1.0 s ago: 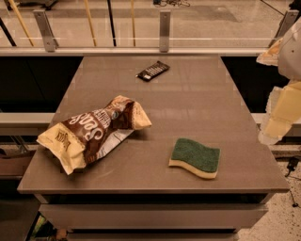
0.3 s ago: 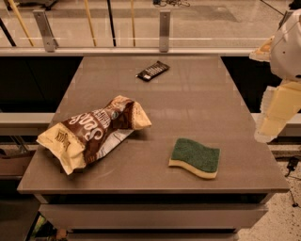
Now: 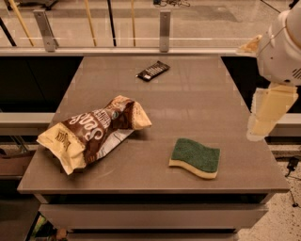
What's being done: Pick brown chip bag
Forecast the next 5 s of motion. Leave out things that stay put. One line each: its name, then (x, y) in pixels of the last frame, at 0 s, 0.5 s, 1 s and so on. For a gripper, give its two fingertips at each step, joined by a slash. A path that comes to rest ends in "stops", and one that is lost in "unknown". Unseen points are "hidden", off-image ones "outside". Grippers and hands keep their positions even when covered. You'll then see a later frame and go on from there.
robot gripper: (237, 52)/(252, 139) (205, 47)/(231, 135) (169, 50)/(207, 134) (142, 64)/(187, 139) (123, 79)/(172, 145) (117, 81)/(167, 145) (111, 84)/(162, 145) (103, 88)/(154, 144) (91, 93)/(141, 142) (88, 103)/(129, 141) (89, 107)/(121, 138)

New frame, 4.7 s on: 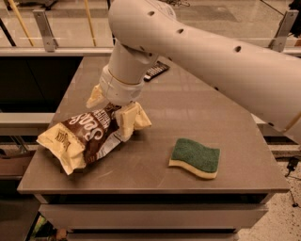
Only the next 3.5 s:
brown chip bag: (93, 133) (92, 132) (90, 132) (89, 131) (92, 125) (97, 115) (100, 97) (102, 84)
robot gripper: (87, 106)/(125, 140) (90, 107)/(120, 136) (93, 108)/(114, 133) (96, 108)/(111, 129) (99, 101)/(115, 123) (105, 89)/(122, 112) (113, 69)/(131, 92) (118, 56)/(136, 79)

